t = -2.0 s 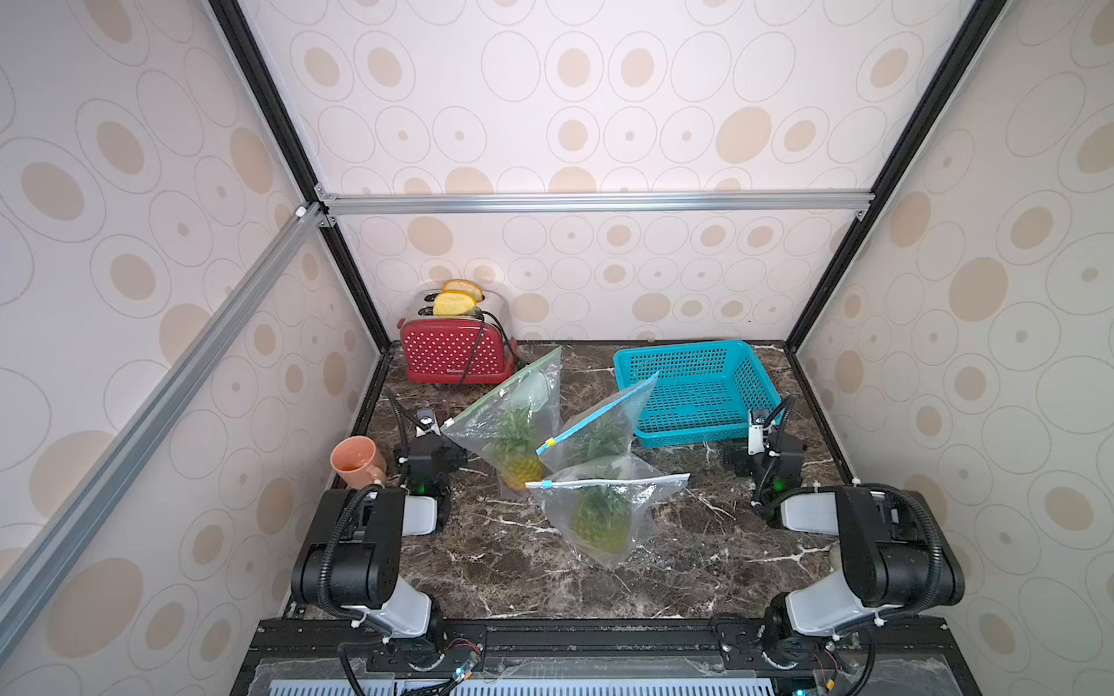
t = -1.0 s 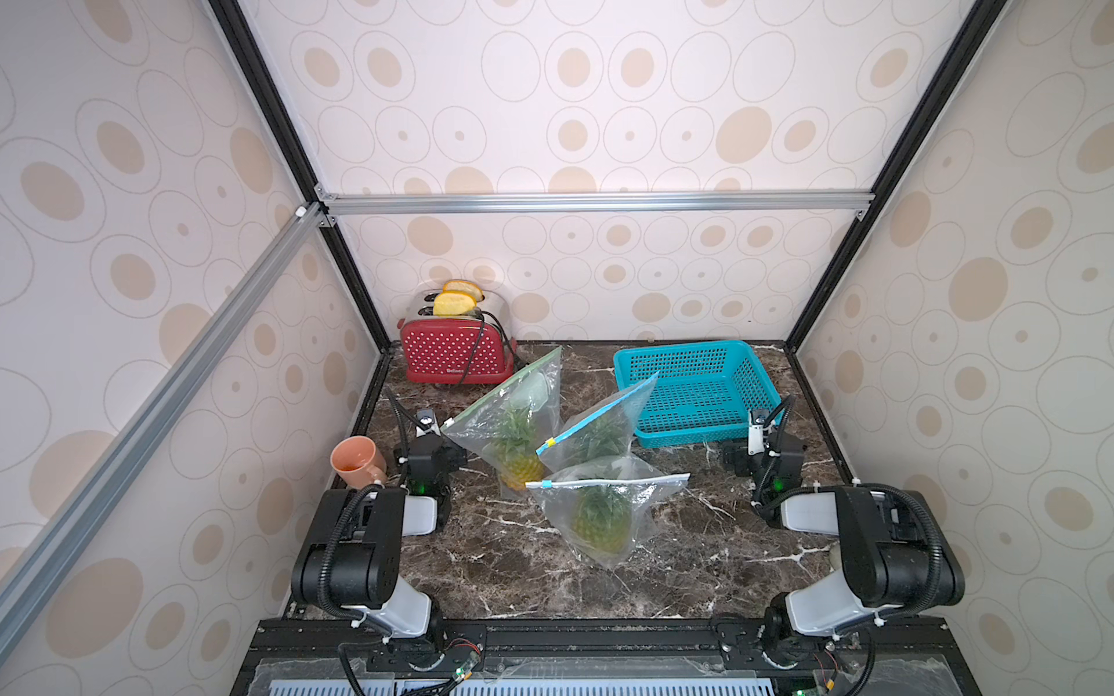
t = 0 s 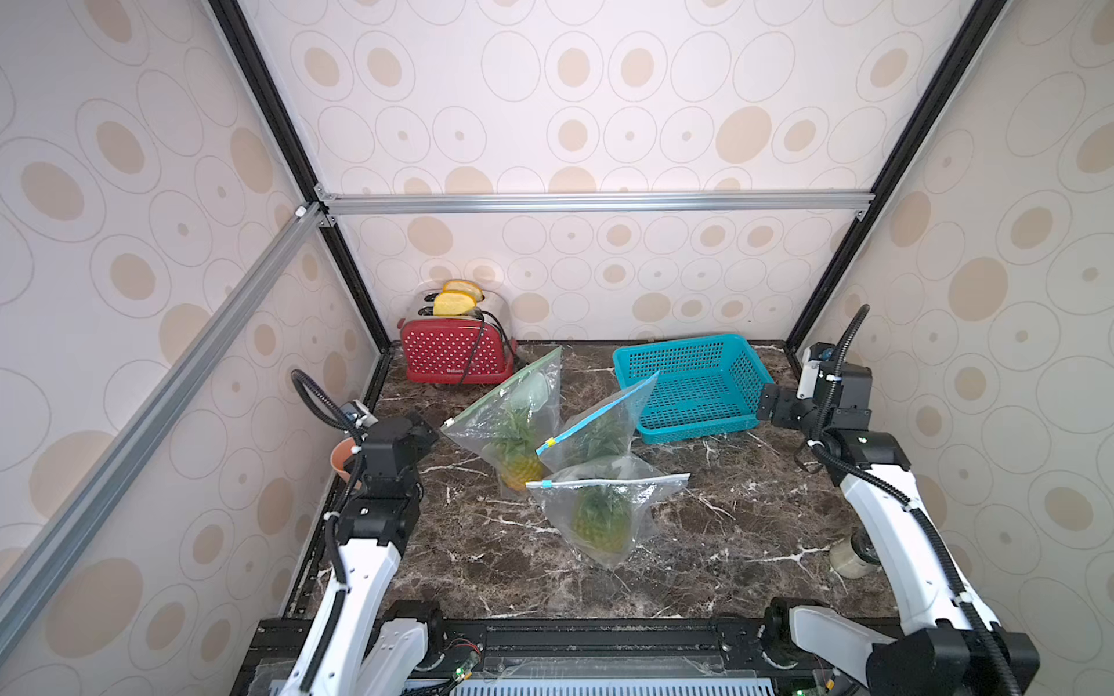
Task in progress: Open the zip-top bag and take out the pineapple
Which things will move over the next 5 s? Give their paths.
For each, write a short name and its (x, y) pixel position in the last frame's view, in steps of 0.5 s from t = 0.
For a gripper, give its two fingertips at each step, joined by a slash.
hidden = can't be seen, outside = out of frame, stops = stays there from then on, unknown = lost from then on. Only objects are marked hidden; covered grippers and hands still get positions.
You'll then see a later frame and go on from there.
left gripper: (432, 426)/(437, 437) (435, 442)/(446, 459) (450, 454)/(466, 478) (479, 466)/(485, 488) (489, 463)/(493, 483) (491, 461)/(495, 482) (494, 460)/(498, 479) (503, 455)/(505, 471) (512, 460)/(513, 473) (517, 462)/(519, 475) (524, 464)/(526, 481)
right gripper: (759, 398)/(759, 414) (684, 428)/(696, 451) (602, 465)/(623, 484) (556, 482)/(575, 494) (546, 486)/(563, 494) (543, 487)/(554, 495) (539, 485)/(546, 490) (538, 483)/(544, 488) (540, 477)/(545, 482) stops

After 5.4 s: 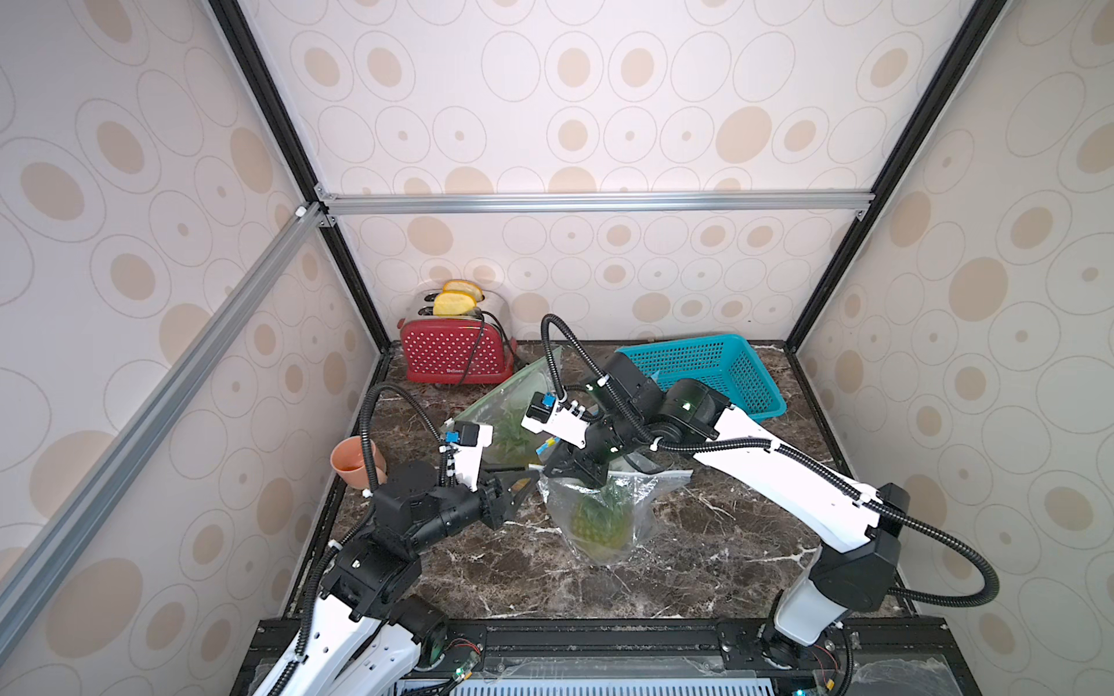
left gripper: (529, 466)/(531, 485) (532, 463)/(534, 479) (537, 464)/(537, 471) (535, 466)/(535, 471) (533, 468)/(533, 473) (524, 462)/(526, 468) (522, 460)/(524, 465) (526, 456)/(527, 461) (520, 442)/(522, 447) (523, 438)/(532, 447) (527, 444)/(536, 454)
right gripper: (543, 470)/(548, 475) (543, 470)/(548, 475) (543, 470)/(548, 475) (542, 470)/(547, 475) (541, 473)/(547, 478) (580, 472)/(584, 477) (636, 478)/(640, 484) (675, 487)/(679, 492) (675, 482)/(689, 499) (625, 462)/(643, 481) (597, 480)/(621, 492)

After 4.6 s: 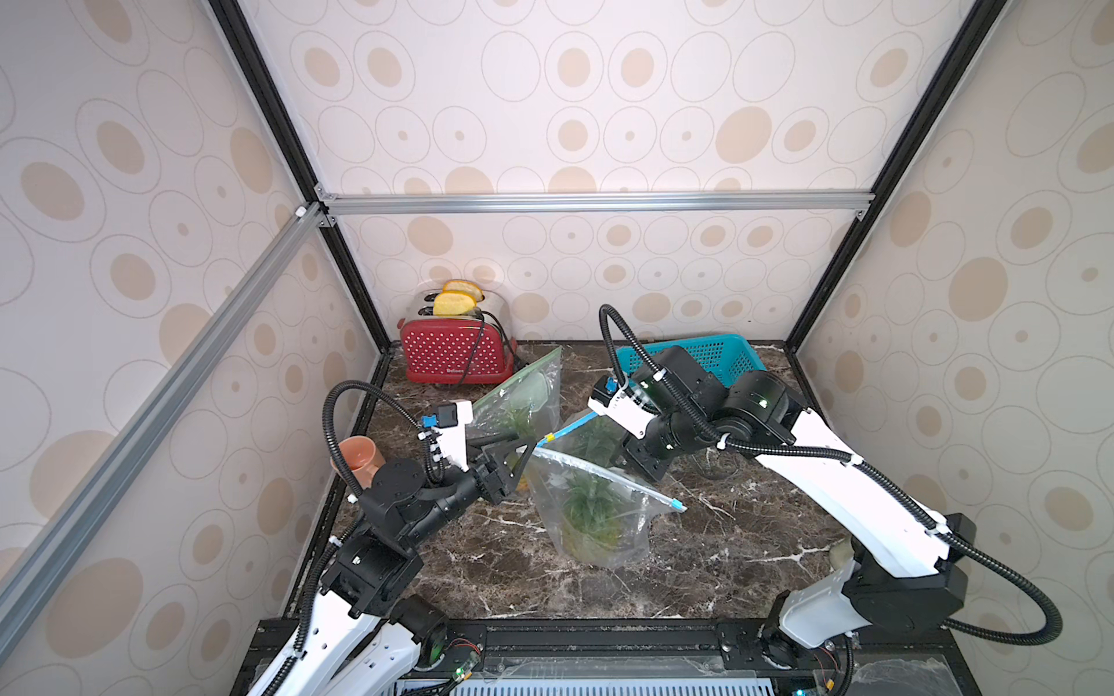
clear zip-top bag with white zipper and blue slider: (601, 508) (600, 508) (596, 508) (602, 510) (616, 510) (628, 517) (627, 519) (633, 521) stops
pineapple: (595, 520) (595, 520) (595, 520) (598, 520) (609, 520) (623, 525) (625, 531) stops
left gripper: (524, 437)/(534, 447) (524, 449)/(533, 460) (511, 467)/(518, 481) (509, 463)/(514, 475) (501, 463)/(507, 475) (503, 463)/(508, 475) (524, 468)/(529, 480) (567, 479)/(571, 494) (611, 490)/(613, 507) stops
right gripper: (614, 458)/(634, 477) (598, 478)/(622, 490) (601, 476)/(621, 488) (593, 507)/(605, 516) (616, 501)/(625, 512) (623, 513)/(630, 524) (621, 520)/(628, 531) (636, 510)/(644, 524) (650, 500)/(660, 516) (643, 495)/(652, 507) (644, 491)/(649, 499)

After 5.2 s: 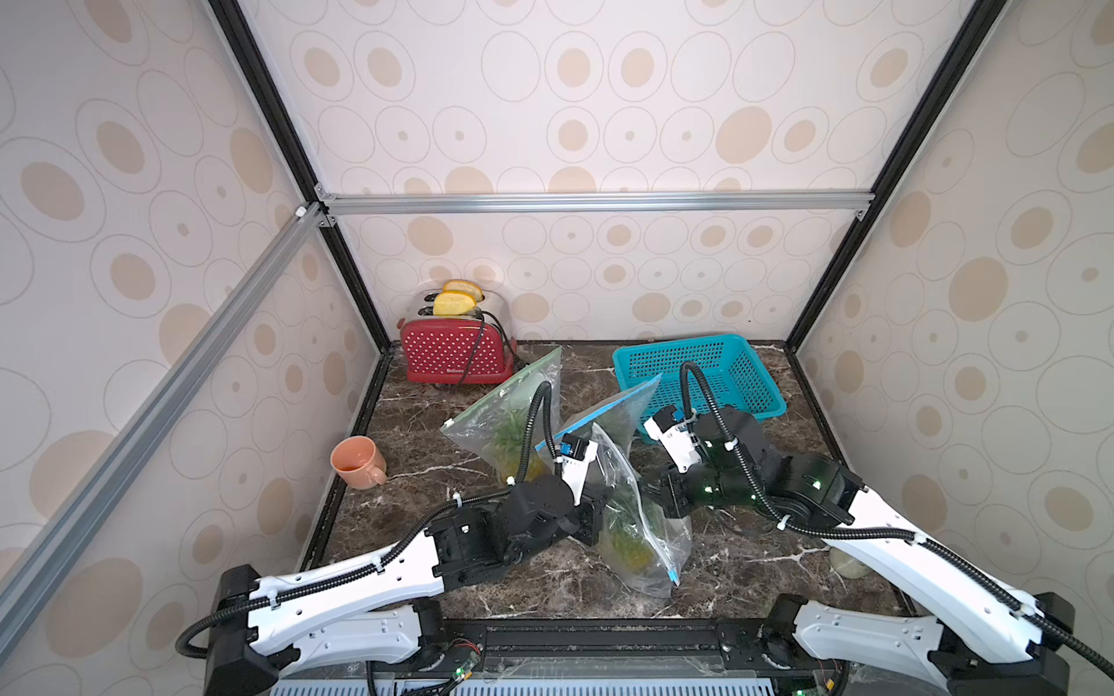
left gripper: (607, 492)/(609, 499) (596, 492)/(598, 499) (580, 495)/(582, 502) stops
right gripper: (648, 489)/(651, 496) (654, 484)/(657, 491) (669, 479)/(674, 489) (658, 476)/(666, 489) (609, 479)/(619, 491) (603, 493)/(614, 502) (605, 497)/(616, 507) (609, 498)/(620, 510) (612, 499)/(624, 513) (602, 505)/(615, 519) (610, 499)/(623, 513)

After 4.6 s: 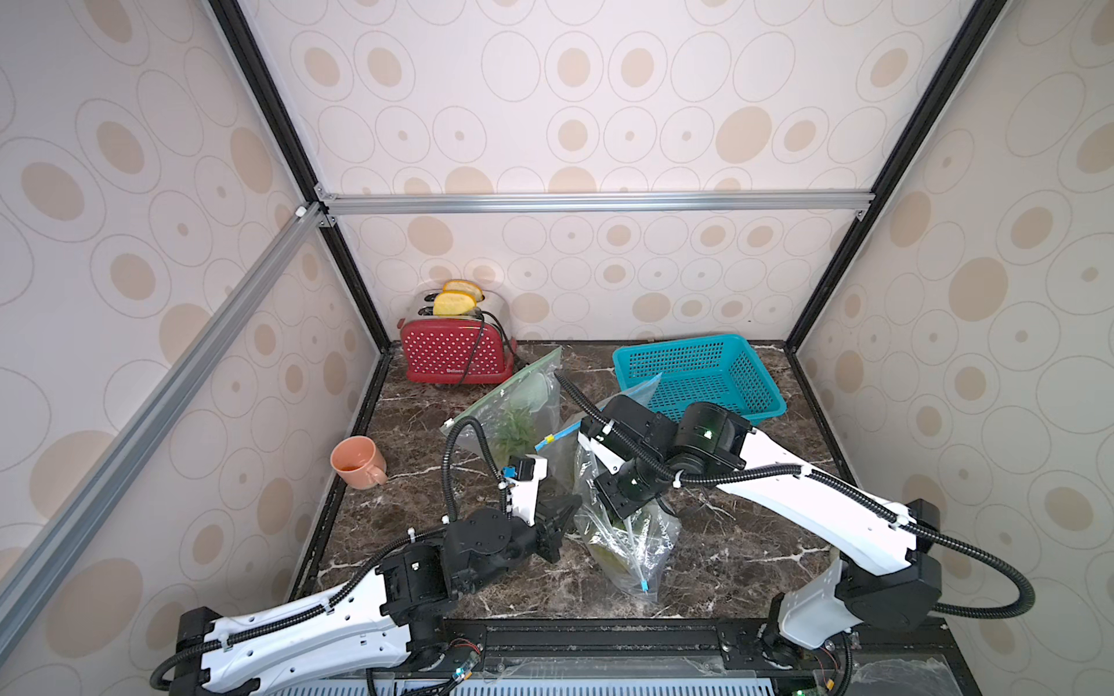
left gripper: (578, 496)/(580, 503) (576, 494)/(578, 501) (579, 493)/(581, 501) (587, 488)/(596, 504) (596, 486)/(603, 501) (597, 485)/(600, 495) (582, 482)/(583, 489) (581, 484)/(583, 491) (575, 484)/(577, 491) (581, 480)/(583, 489) (541, 482)/(547, 501)
right gripper: (599, 506)/(613, 520) (613, 497)/(625, 511) (613, 502)/(627, 516) (617, 504)/(631, 518) (628, 498)/(642, 514) (644, 490)/(658, 507) (666, 478)/(680, 496) (660, 463)/(679, 492) (607, 492)/(625, 513) (594, 502)/(613, 520) (590, 503)/(611, 524)

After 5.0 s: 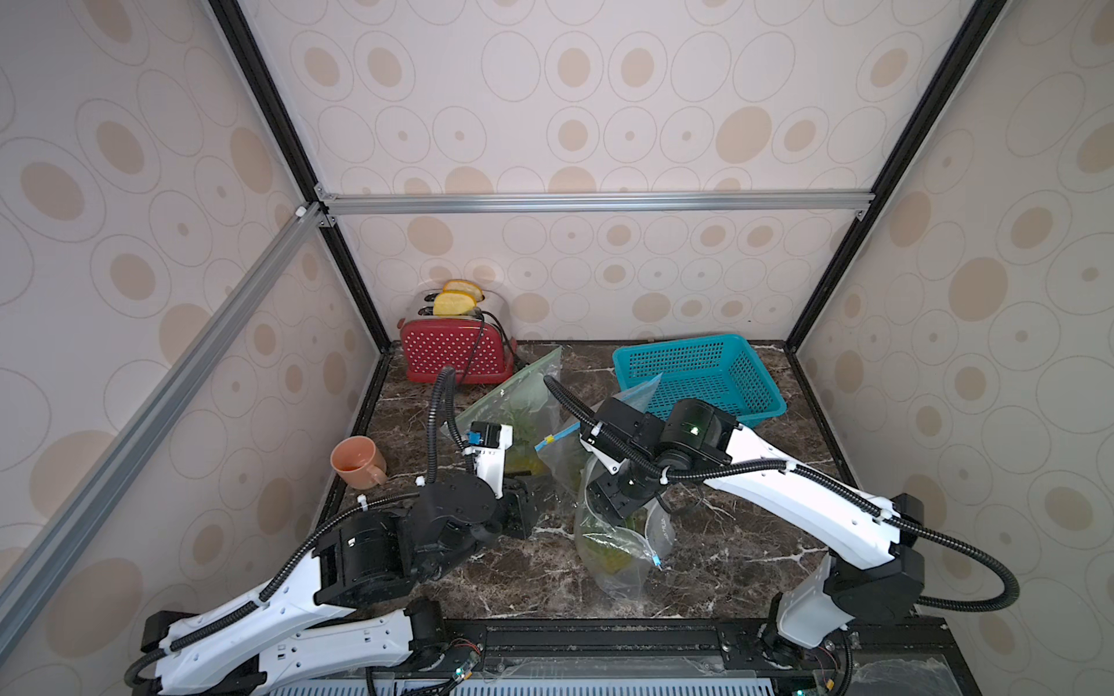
clear zip-top bag with white zipper and blue slider: (621, 524) (616, 524) (614, 524) (630, 533) (645, 508) (653, 485) (651, 482) (636, 485) (604, 489) (587, 491) (575, 494)
pineapple: (611, 534) (608, 534) (607, 534) (626, 541) (634, 507) (634, 477) (628, 472) (628, 472) (629, 470) (628, 465) (617, 467)
left gripper: (541, 482)/(547, 501) (530, 483)/(533, 502) (527, 485)/(529, 504) (550, 505)/(554, 525) (568, 520)/(577, 537) (587, 524)/(599, 538) (607, 516)/(618, 529) (592, 514)/(595, 522) (541, 519)/(546, 525) (515, 525)/(520, 531) (501, 525)/(507, 531)
right gripper: (590, 503)/(611, 524) (591, 509)/(611, 526) (594, 512)/(611, 526) (613, 516)/(626, 527) (643, 480)/(654, 489) (659, 449)/(670, 459) (654, 443)/(665, 454) (651, 442)/(662, 453) (647, 440)/(659, 452) (646, 436)/(658, 449) (639, 435)/(650, 448)

